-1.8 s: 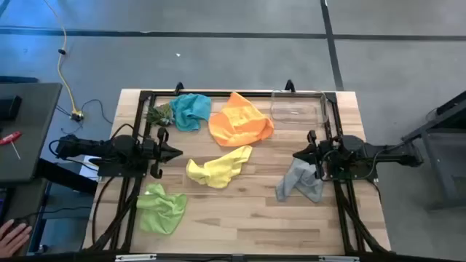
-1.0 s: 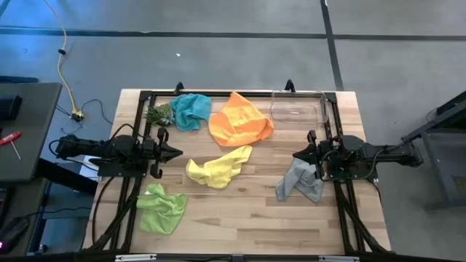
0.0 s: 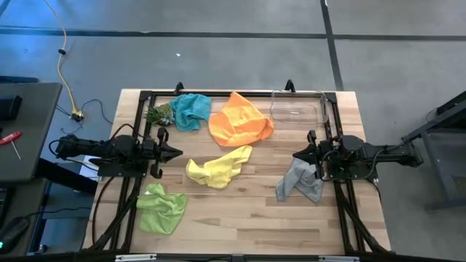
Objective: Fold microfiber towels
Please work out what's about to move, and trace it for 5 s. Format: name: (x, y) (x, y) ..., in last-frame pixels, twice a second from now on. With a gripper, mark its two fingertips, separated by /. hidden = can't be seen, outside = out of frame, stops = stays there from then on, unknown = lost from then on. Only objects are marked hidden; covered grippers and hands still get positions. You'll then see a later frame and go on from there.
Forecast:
robot's left gripper: (183, 154)/(183, 154) (183, 154)/(183, 154) (183, 154)/(183, 154) (183, 154)/(183, 154) (183, 154)/(183, 154) (139, 114)/(139, 114) (176, 122)/(176, 123) (181, 117)/(181, 128) (191, 120)/(190, 131) (202, 136)/(201, 143) (195, 160)/(195, 160)
robot's right gripper: (292, 156)/(292, 156) (292, 156)/(292, 156) (292, 156)/(292, 156) (292, 156)/(292, 156) (292, 156)/(292, 156) (292, 156)/(292, 156) (292, 156)/(292, 156) (292, 156)/(292, 156) (318, 128)/(318, 128) (295, 126)/(295, 126) (265, 124)/(265, 123)

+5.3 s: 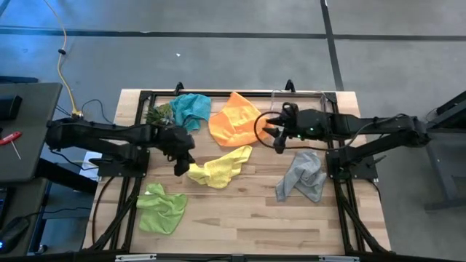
yellow microfiber towel: (219, 168) (219, 168) (219, 168) (219, 168) (219, 168) (218, 164) (215, 155) (213, 156) (193, 182) (190, 190) (186, 193)
robot's left gripper: (194, 162)/(194, 162) (193, 162)/(193, 162) (190, 160)/(193, 163) (190, 158)/(195, 165) (189, 160)/(190, 163) (197, 150)/(197, 150) (206, 133)/(206, 133) (201, 140)/(201, 140) (190, 165)/(190, 165) (179, 178)/(179, 178) (178, 179)/(178, 179)
robot's right gripper: (263, 130)/(266, 123) (267, 136)/(272, 127) (268, 134)/(272, 125) (268, 132)/(273, 123) (268, 132)/(273, 123) (256, 138)/(259, 130) (242, 148)/(240, 139) (234, 159)/(233, 149) (220, 164)/(218, 154) (211, 180)/(206, 171) (211, 191)/(207, 182)

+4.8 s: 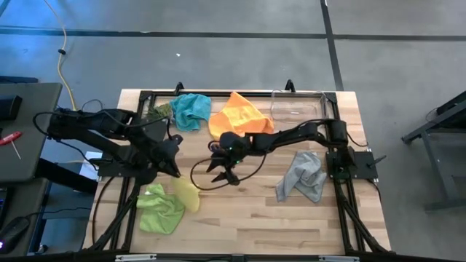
yellow microfiber towel: (186, 193) (186, 194) (186, 193) (186, 192) (185, 192) (185, 192) (184, 192) (186, 188) (197, 164) (215, 127) (220, 131)
robot's left gripper: (179, 177)/(179, 177) (177, 180)/(177, 180) (177, 180)/(177, 180) (175, 180)/(175, 180) (175, 180)/(175, 180) (175, 179)/(175, 179) (176, 179)/(176, 179) (176, 179)/(176, 179) (179, 154)/(179, 154) (185, 111)/(185, 111) (181, 123)/(181, 123)
robot's right gripper: (212, 184)/(208, 175) (204, 194)/(201, 185) (196, 198)/(193, 189) (200, 193)/(198, 187) (198, 189)/(197, 184) (197, 191)/(196, 186) (195, 190)/(195, 188) (201, 183)/(201, 183) (222, 145)/(222, 145) (251, 113)/(251, 113) (265, 119)/(265, 119)

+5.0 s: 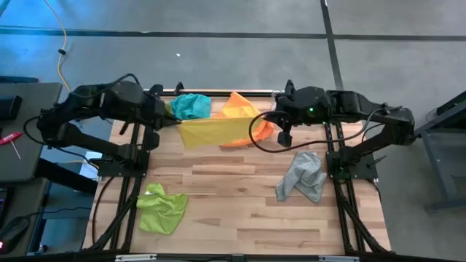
yellow microfiber towel: (220, 131) (220, 148) (215, 147) (213, 145) (210, 144) (214, 146) (222, 152) (219, 154) (215, 148) (214, 142) (212, 138)
robot's left gripper: (181, 123)/(181, 123) (186, 141)/(186, 141) (185, 130)/(185, 130) (185, 140)/(185, 140) (200, 140)/(200, 140) (217, 126)/(217, 126) (201, 168)/(201, 168) (204, 147)/(204, 147) (200, 131)/(200, 131) (212, 123)/(212, 123) (211, 119)/(211, 119)
robot's right gripper: (265, 119)/(265, 119) (267, 139)/(267, 139) (273, 124)/(273, 124) (264, 144)/(264, 144) (257, 150)/(257, 150) (277, 128)/(277, 128) (266, 147)/(266, 147) (254, 171)/(254, 165) (224, 168)/(228, 162) (217, 164)/(223, 162) (211, 161)/(217, 159)

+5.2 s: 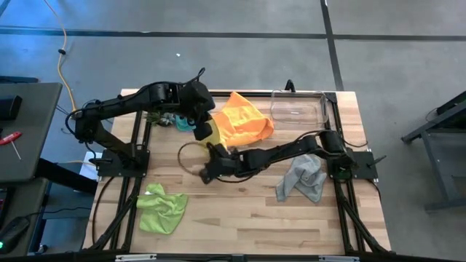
yellow microfiber towel: (211, 137) (211, 136) (210, 137) (210, 143) (209, 150) (208, 151) (208, 152) (208, 152) (208, 153) (209, 152) (210, 141)
robot's left gripper: (211, 118)/(211, 118) (211, 117)/(211, 117) (210, 118)/(210, 118) (208, 128)/(208, 128) (196, 142)/(196, 142) (196, 146)/(196, 146) (199, 146)/(199, 146) (199, 147)/(199, 147) (199, 147)/(199, 147) (192, 142)/(192, 142) (186, 120)/(186, 120)
robot's right gripper: (205, 165)/(210, 160) (202, 159)/(202, 159) (217, 158)/(217, 158) (236, 159)/(236, 159) (232, 171)/(232, 171) (218, 185)/(218, 185) (217, 181)/(213, 172) (221, 177)/(216, 169) (221, 176)/(221, 176) (219, 162)/(219, 162) (232, 140)/(232, 140)

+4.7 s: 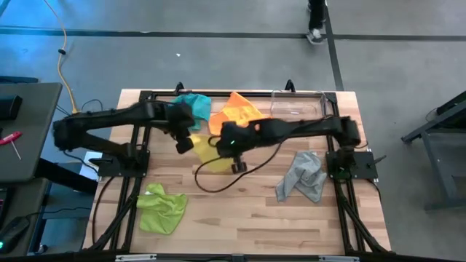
yellow microfiber towel: (210, 152) (209, 133) (216, 136) (217, 135) (219, 135) (219, 140) (218, 149) (217, 158) (216, 173) (215, 188) (214, 189)
robot's left gripper: (190, 135)/(190, 135) (184, 115)/(184, 115) (180, 118)/(180, 118) (181, 121)/(181, 121) (185, 115)/(185, 115) (187, 106)/(187, 106) (187, 123)/(187, 123) (186, 162)/(186, 162) (180, 184)/(180, 184) (182, 208)/(182, 208) (183, 208)/(183, 208)
robot's right gripper: (222, 152)/(222, 152) (237, 138)/(237, 138) (247, 136)/(247, 136) (253, 134)/(253, 134) (256, 130)/(256, 130) (256, 122)/(256, 122) (252, 145)/(252, 145) (247, 184)/(247, 184) (243, 213)/(243, 213) (247, 229)/(247, 229) (246, 228)/(246, 228)

